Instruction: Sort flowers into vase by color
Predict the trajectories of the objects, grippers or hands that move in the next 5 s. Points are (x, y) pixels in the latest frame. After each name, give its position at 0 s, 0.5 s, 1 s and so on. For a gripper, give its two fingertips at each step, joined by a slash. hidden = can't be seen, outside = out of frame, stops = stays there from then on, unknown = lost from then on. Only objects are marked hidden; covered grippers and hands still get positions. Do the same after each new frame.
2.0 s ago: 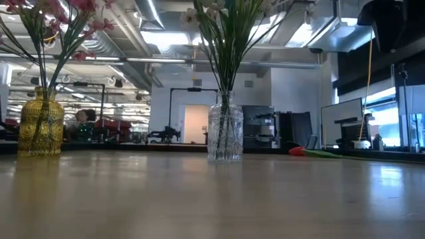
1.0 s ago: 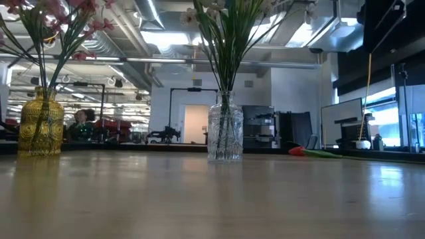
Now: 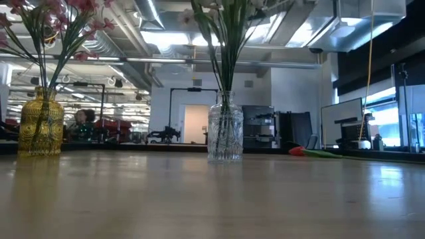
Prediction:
pink tulip: hidden hidden hidden hidden hidden hidden (149, 12) (139, 12) (126, 18) (91, 24) (63, 33)

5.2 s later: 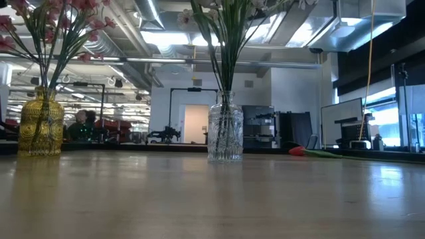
red tulip: (325, 154) (325, 154) (325, 154) (325, 154) (325, 154) (325, 154) (325, 154) (325, 154) (311, 142) (294, 127) hidden
pink tulip: (56, 37) (58, 46) (59, 51) stops
robot's left gripper: outside outside (75, 37)/(76, 35) (44, 52)/(41, 46) (24, 5)/outside outside outside outside outside outside outside
robot's right gripper: outside outside outside outside outside outside (304, 89)/(323, 91) (299, 140)/(314, 141) (307, 160)/(317, 159) (283, 129)/(284, 129) outside

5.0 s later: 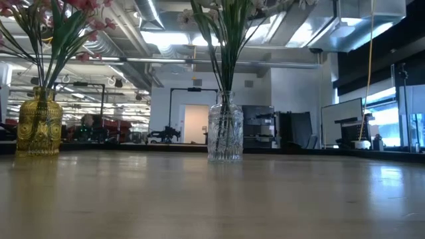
red tulip: hidden hidden hidden hidden hidden hidden hidden hidden (15, 22) (36, 14) (56, 18)
robot's left gripper: outside outside outside outside outside outside outside outside outside outside (153, 13)/(153, 13)

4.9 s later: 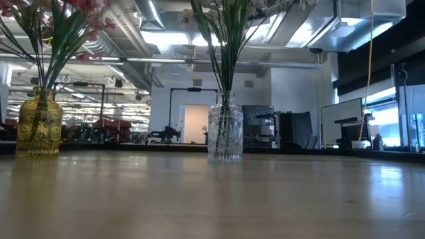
red tulip: (53, 17) (68, 26) (74, 36) (70, 42) (76, 42) (76, 45) (68, 50) (58, 53) (52, 53) (54, 53) (57, 53)
pink tulip: (58, 54) (57, 54) (53, 54) (47, 53) (44, 53) (39, 54) (33, 56) stops
robot's left gripper: outside (141, 7)/(141, 7) (123, 2)/(123, 2) (116, 10)/(116, 10) (111, 23)/(113, 22) (101, 40)/(103, 40) (77, 61)/(77, 61) (72, 35)/(72, 26) outside (69, 12)/(67, 1) outside

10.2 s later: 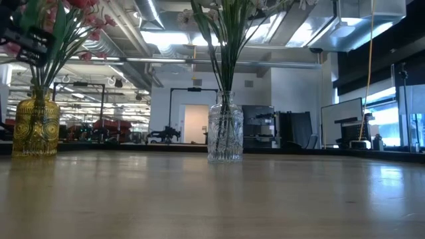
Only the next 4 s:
robot's right gripper: outside outside outside (353, 14)/(353, 14) (378, 32)/(377, 32) (363, 81)/(362, 81) (363, 81)/(363, 82) (358, 74)/(358, 74) (357, 70)/(357, 70)

